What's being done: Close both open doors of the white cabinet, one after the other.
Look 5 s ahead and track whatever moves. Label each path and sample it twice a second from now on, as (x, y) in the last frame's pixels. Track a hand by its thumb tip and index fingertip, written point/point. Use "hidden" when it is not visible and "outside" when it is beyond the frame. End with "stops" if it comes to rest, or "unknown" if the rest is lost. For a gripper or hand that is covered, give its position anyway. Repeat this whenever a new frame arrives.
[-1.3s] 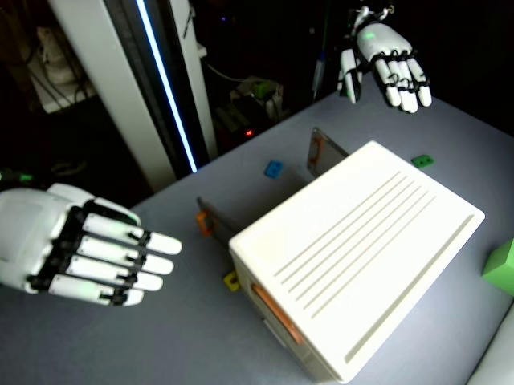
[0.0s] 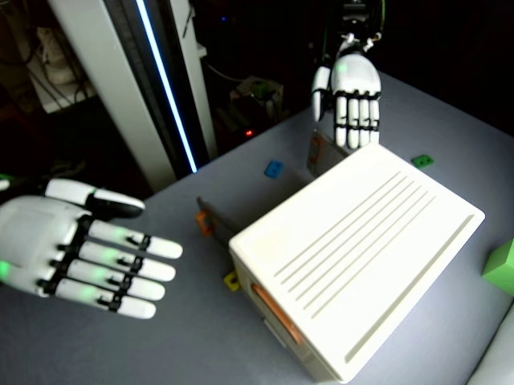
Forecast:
translucent cabinet door with orange handle: (328, 161) (322, 166) (318, 169) (315, 175) (316, 187) hidden hidden hidden hidden hidden hidden
translucent cabinet door with orange handle: (223, 229) (223, 229) (223, 229) (223, 229) (223, 229) (223, 229) (223, 229) (223, 229) (226, 228) (241, 221) (256, 216)
left robot hand: (143, 207)/(181, 251) (144, 206)/(181, 251) (145, 204)/(183, 252) (145, 202)/(182, 250) (146, 203)/(183, 252) (146, 205)/(184, 253) (147, 207)/(186, 253) (157, 195)/(201, 233) (168, 185)/(216, 215) (182, 178)/(232, 205) (197, 172)/(248, 193)
right robot hand: (316, 120)/(341, 145) (307, 124)/(328, 149) (301, 126)/(319, 152) (293, 130)/(309, 156) (289, 134)/(303, 164) (288, 136)/(300, 167) (287, 128)/(298, 157) (306, 119)/(330, 145) (323, 112)/(356, 134) (326, 109)/(360, 131) (328, 108)/(363, 129)

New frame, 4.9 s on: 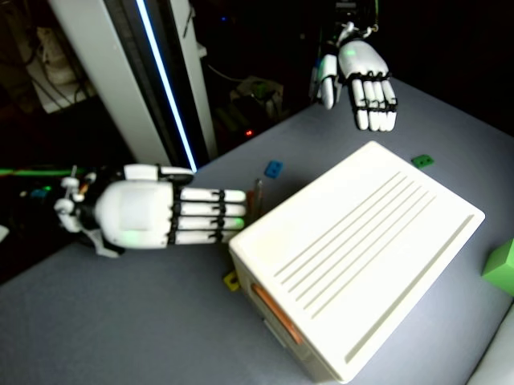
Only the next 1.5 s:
left robot hand: (193, 173)/(244, 197) (210, 167)/(264, 184) (219, 165)/(274, 182) (199, 168)/(251, 192)

